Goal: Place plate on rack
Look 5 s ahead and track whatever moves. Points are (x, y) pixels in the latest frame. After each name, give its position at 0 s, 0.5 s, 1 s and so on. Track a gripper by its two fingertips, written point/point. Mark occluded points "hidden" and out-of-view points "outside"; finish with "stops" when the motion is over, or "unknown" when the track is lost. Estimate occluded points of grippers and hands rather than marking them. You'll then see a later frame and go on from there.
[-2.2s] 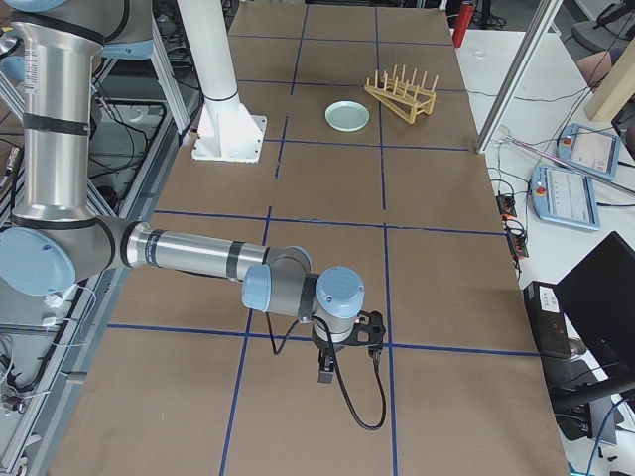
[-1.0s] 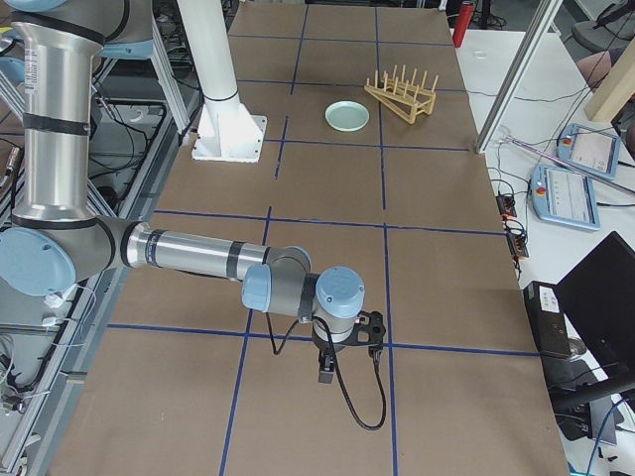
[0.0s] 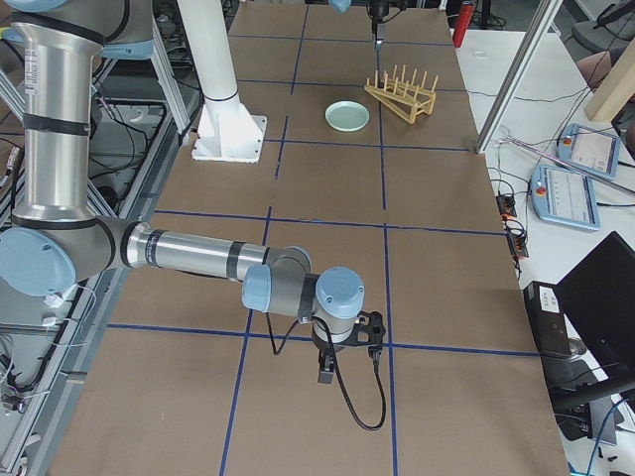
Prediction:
pale green plate: (347, 116) (347, 116) (347, 116) (347, 116) (347, 116) (347, 116) (366, 98) (394, 67) (416, 49) (431, 47) (434, 51)
right gripper: (378, 51)/(376, 45) (367, 82)/(366, 75) (356, 113)/(355, 106) (351, 128)/(350, 122) (350, 129)/(350, 124) (349, 130)/(349, 126) (372, 103)/(371, 99) (404, 60)/(402, 57) (426, 35)/(423, 34) (439, 28)/(436, 30) (441, 31)/(438, 33)

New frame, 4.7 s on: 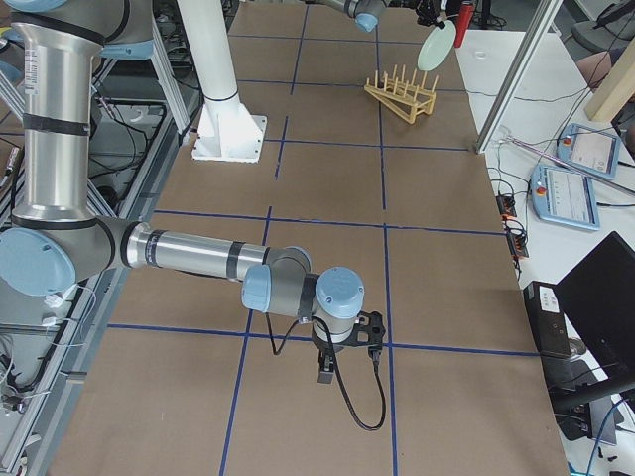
pale green plate: (437, 46) (432, 54) (428, 62) (424, 69) (422, 74) (421, 77) stops
right gripper: (443, 26)/(440, 28) (439, 35)/(436, 37) (435, 44)/(432, 46) (431, 52)/(428, 54) (429, 57)/(426, 59) (428, 59)/(425, 61) (431, 55)/(425, 58) (433, 51)/(425, 54) (420, 39)/(413, 40) (395, 21)/(391, 17) outside

